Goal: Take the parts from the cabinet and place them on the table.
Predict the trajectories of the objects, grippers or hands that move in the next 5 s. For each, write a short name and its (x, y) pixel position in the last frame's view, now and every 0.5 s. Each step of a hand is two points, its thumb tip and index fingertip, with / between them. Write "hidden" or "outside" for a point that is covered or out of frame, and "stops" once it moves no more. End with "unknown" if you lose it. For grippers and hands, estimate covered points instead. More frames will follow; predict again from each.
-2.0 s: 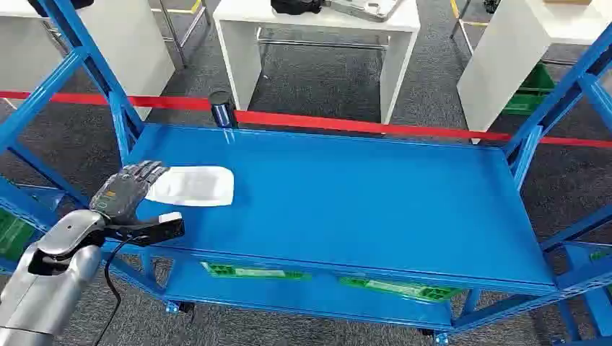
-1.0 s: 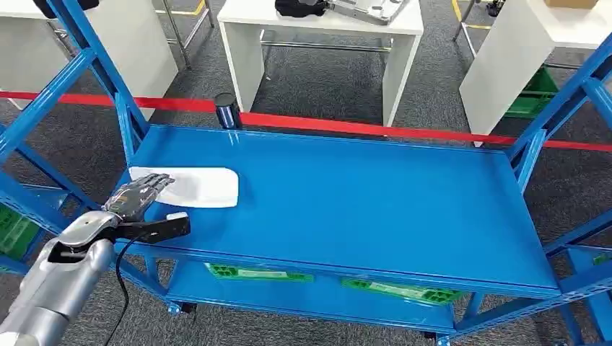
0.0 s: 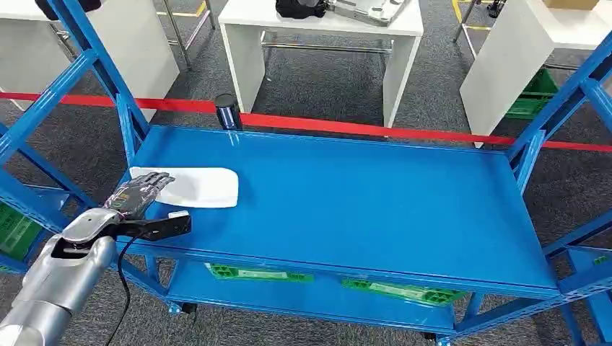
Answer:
white plastic mirror cover: (186, 186) (174, 182) (166, 188) (166, 191) (181, 181) (184, 176) (161, 198) (128, 248) (122, 273) (130, 281) (134, 287)
left robot hand: (157, 204)/(175, 179) (171, 201)/(177, 182) (179, 195)/(173, 181) (182, 195)/(172, 182) (180, 187)/(169, 175) (160, 193)/(150, 177) (123, 235)/(129, 194) (69, 303)/(112, 219) (55, 336)/(120, 237) (56, 341)/(151, 229) (43, 345)/(164, 224)

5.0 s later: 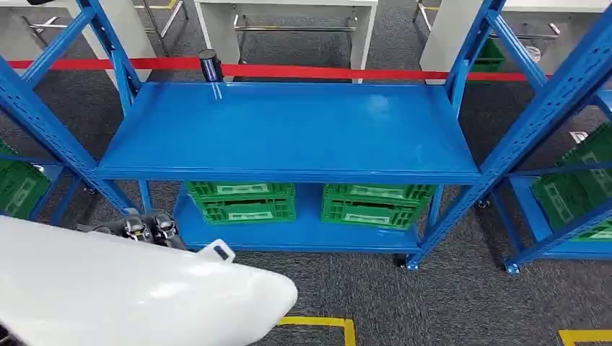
white plastic mirror cover: (134, 287) (143, 279) (180, 256) (213, 237) (242, 232) (254, 237) (260, 240) (257, 241) (250, 252) (247, 260) (244, 267)
left robot hand: (43, 345)/(164, 224) (72, 342)/(174, 225) (115, 295)/(158, 234) (149, 279)/(176, 224) (172, 269)/(192, 221) (185, 270)/(204, 225) (190, 271)/(209, 226) (182, 276)/(203, 227) (168, 291)/(197, 233) (165, 298)/(196, 238) (162, 304)/(196, 240)

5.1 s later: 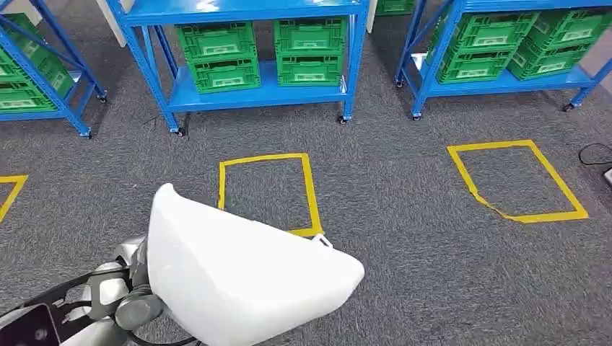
white plastic mirror cover: (243, 270) (237, 276) (231, 284) (228, 291) (233, 294) (237, 305) (238, 321) (230, 326) (239, 315) (238, 324) (238, 325)
left robot hand: (161, 306)/(196, 241) (158, 311)/(200, 239) (153, 319)/(205, 241) (151, 325)/(209, 244) (156, 325)/(216, 246) (160, 332)/(222, 254) (160, 344)/(227, 265) (156, 345)/(232, 273) (164, 337)/(230, 265) stops
human hand: outside outside outside outside outside outside outside (48, 42)/(44, 53) (121, 19)/(115, 28) (192, 10)/(186, 19) (250, 9)/(243, 17)

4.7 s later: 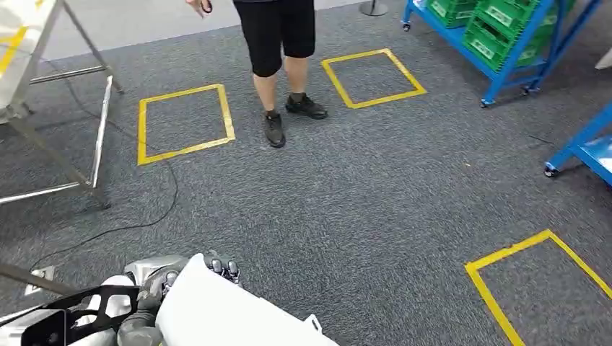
white plastic mirror cover: (237, 325) (238, 324) (239, 324) (238, 327) (241, 331) (254, 324) (256, 325) (267, 325) (268, 320) (269, 314) (268, 307)
left robot hand: (163, 338)/(232, 269) (164, 336)/(234, 268) (164, 334)/(235, 268) (163, 336)/(234, 272) (167, 341)/(237, 275) (179, 333)/(231, 270) (182, 335)/(240, 271) (192, 335)/(243, 268) (194, 331)/(239, 264) (197, 324)/(237, 259) (199, 320)/(235, 255)
human hand: (208, 10)/(203, 18) (270, 8)/(264, 16) (332, 10)/(325, 16) (386, 18)/(380, 25) (410, 19)/(402, 27) (479, 40)/(468, 46) (535, 55)/(522, 61) outside outside outside outside

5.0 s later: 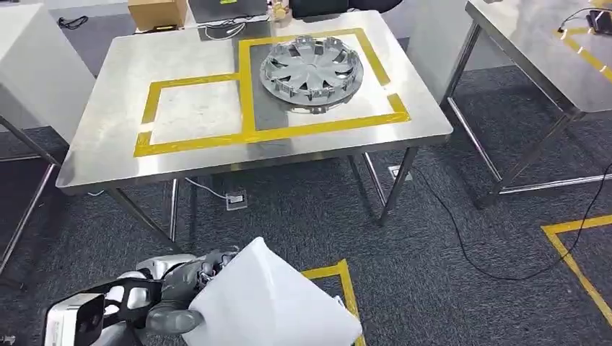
white plastic mirror cover: (269, 307) (260, 310) (252, 314) (247, 317) (248, 321) (248, 324) (248, 328) (247, 331) (247, 334) (245, 335) (259, 268)
left robot hand: (200, 319)/(235, 254) (191, 326)/(227, 262) (182, 332)/(218, 270) (177, 337)/(214, 275) (179, 338)/(218, 275) (181, 339)/(223, 274) (181, 342)/(229, 277) (179, 345)/(235, 281) (178, 345)/(240, 284) (176, 345)/(237, 283) (222, 285)/(244, 243)

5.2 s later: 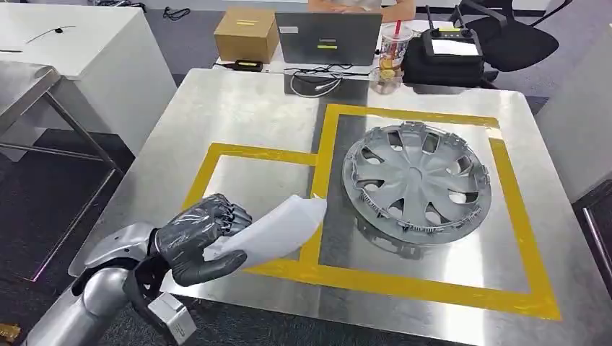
white plastic mirror cover: (266, 234) (251, 219) (235, 207) (248, 216) (277, 224) (295, 230) (305, 219) (314, 209) (308, 192) (311, 166) (314, 148)
left robot hand: (245, 255)/(249, 223) (240, 232)/(238, 208) (238, 224)/(234, 205) (253, 234)/(253, 218) (281, 246)/(290, 221) (262, 257)/(295, 208) (191, 254)/(255, 180) (121, 251)/(215, 153) (50, 271)/(127, 168) (0, 290)/(53, 208) (0, 272)/(49, 215)

